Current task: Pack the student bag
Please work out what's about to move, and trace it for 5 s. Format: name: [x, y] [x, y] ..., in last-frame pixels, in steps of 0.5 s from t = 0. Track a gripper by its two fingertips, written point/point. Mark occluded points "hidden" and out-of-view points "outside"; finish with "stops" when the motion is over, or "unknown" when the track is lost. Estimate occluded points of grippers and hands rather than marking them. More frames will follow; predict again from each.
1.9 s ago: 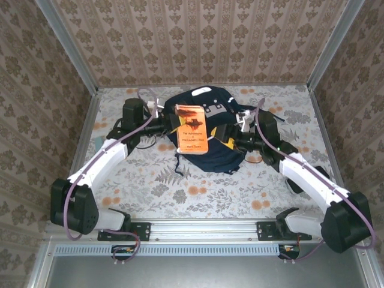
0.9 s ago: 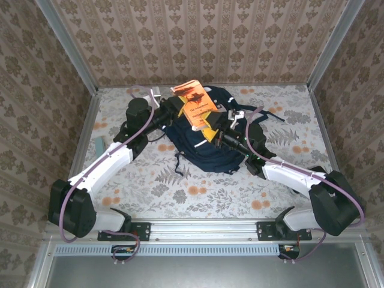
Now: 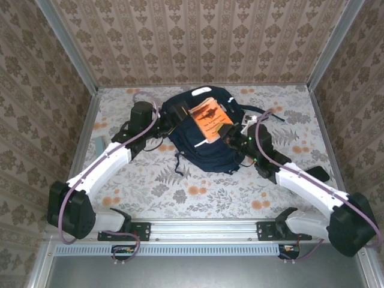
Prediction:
orange paperback book: [212, 120] [253, 127] [260, 139] [263, 148] [264, 148] [258, 147] [238, 144] [221, 140] hidden hidden hidden
robot's left gripper: [175, 124]/[185, 114] [195, 131]/[211, 131] [216, 139]/[227, 147] [214, 138]/[222, 146] [218, 141]/[219, 142] [214, 121]/[214, 122] [216, 114]/[217, 114] [217, 113]/[217, 113] [213, 110]/[213, 110] [211, 110]/[211, 110] [199, 111]/[212, 114]
robot's right gripper: [218, 128]/[219, 130] [255, 134]/[258, 137] [268, 149]/[271, 152] [264, 153]/[267, 156] [264, 154]/[267, 156] [263, 154]/[265, 157] [243, 150]/[244, 153] [222, 138]/[224, 141] [210, 123]/[216, 132] [222, 134]/[228, 145] [243, 148]/[253, 159]

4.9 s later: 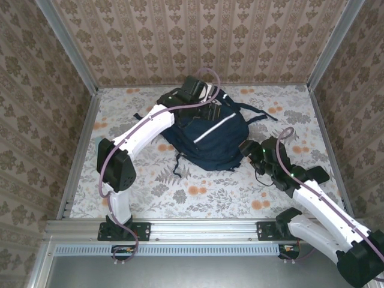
robot's left gripper: [204, 110]/[215, 112] [167, 140]/[180, 141] [175, 153]/[180, 154] [179, 153]/[185, 155] [180, 157]/[184, 158] [179, 153]/[184, 154] [179, 160]/[184, 160] [182, 160]/[184, 160] [184, 159]/[185, 159] [201, 167]/[202, 167] [196, 162]/[205, 164]
robot's right gripper: [242, 146]/[251, 157] [231, 148]/[244, 158] [222, 147]/[235, 156] [222, 147]/[235, 156] [222, 147]/[234, 156] [221, 148]/[234, 157] [221, 148]/[234, 157] [221, 154]/[235, 162] [222, 161]/[235, 168] [220, 164]/[225, 167] [222, 161]/[231, 166]

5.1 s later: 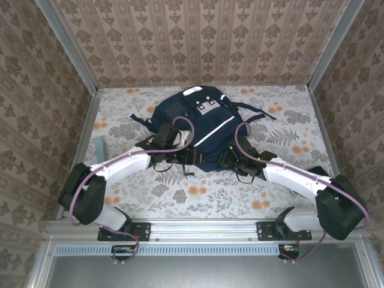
navy blue backpack: [202, 128] [202, 128] [201, 128] [200, 128] [199, 128] [198, 128] [196, 127] [190, 127] stops
robot's left gripper: [190, 158]/[200, 159] [172, 154]/[183, 151] [165, 159]/[176, 154] [173, 159]/[181, 153] [180, 156]/[186, 150] [180, 154]/[180, 154] [173, 150]/[174, 149] [146, 146]/[155, 138] [158, 157]/[164, 149] [161, 156]/[166, 150] [166, 158]/[169, 154]
robot's right gripper: [223, 161]/[233, 166] [196, 162]/[207, 161] [203, 165]/[209, 164] [203, 164]/[204, 164] [193, 162]/[194, 162] [217, 162]/[218, 162] [225, 157]/[226, 157] [188, 157]/[188, 157] [179, 159]/[179, 159] [177, 163]/[178, 163] [178, 164]/[179, 164]

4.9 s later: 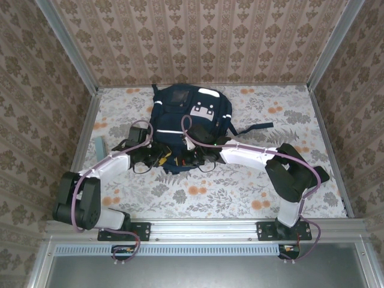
navy blue backpack: [188, 125] [188, 125] [189, 126] [189, 126] [196, 131] [205, 136] [208, 139] [208, 139] [207, 138] stops
robot's left gripper: [166, 158]/[169, 153] [166, 157]/[166, 157] [165, 155]/[165, 155] [164, 156]/[165, 156] [159, 151]/[170, 145] [196, 142]/[209, 147] [217, 148]/[227, 158] [217, 148]/[226, 161] [219, 153]/[223, 160] [216, 149]/[217, 151] [215, 149]/[216, 150]
robot's right gripper: [178, 163]/[178, 163] [198, 162]/[198, 162] [224, 148]/[224, 149] [226, 144]/[226, 145] [244, 152]/[250, 154] [251, 143]/[269, 153] [261, 147]/[276, 160] [258, 148]/[273, 161] [257, 148]/[271, 161] [246, 141]/[255, 148] [235, 126]/[239, 129]

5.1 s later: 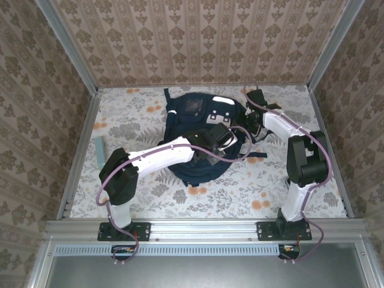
robot's left gripper: [215, 149]/[216, 150] [215, 149]/[216, 150] [215, 149]/[216, 150] [215, 149]/[216, 150] [215, 149]/[216, 150] [215, 150]/[215, 150] [214, 148]/[217, 150] [202, 134]/[213, 141] [209, 137]/[216, 144] [214, 140]/[214, 140] [210, 137]/[210, 137]
robot's right gripper: [235, 126]/[239, 128] [237, 127]/[239, 128] [233, 129]/[238, 131] [235, 128]/[239, 129] [237, 128]/[238, 128] [234, 135]/[235, 135] [232, 144]/[232, 144] [238, 126]/[239, 127] [239, 125]/[240, 125] [237, 129]/[237, 129] [225, 141]/[226, 141]

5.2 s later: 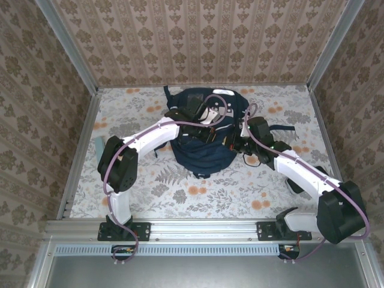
robot's left gripper: [212, 136]/[212, 136] [213, 136]/[214, 136] [214, 131]/[214, 131] [213, 132]/[213, 132] [193, 135]/[202, 136] [199, 149]/[207, 149] [202, 148]/[210, 148] [205, 145]/[210, 145] [205, 143]/[205, 143] [186, 143]/[186, 143] [184, 143]/[184, 143]
robot's right gripper: [224, 142]/[225, 142] [211, 147]/[212, 148] [225, 140]/[233, 146] [222, 131]/[229, 137] [217, 130]/[218, 131] [215, 127]/[216, 128] [214, 126]/[215, 127] [214, 126]/[215, 127] [214, 127]/[215, 128] [221, 131]/[222, 133] [208, 129]/[213, 137]

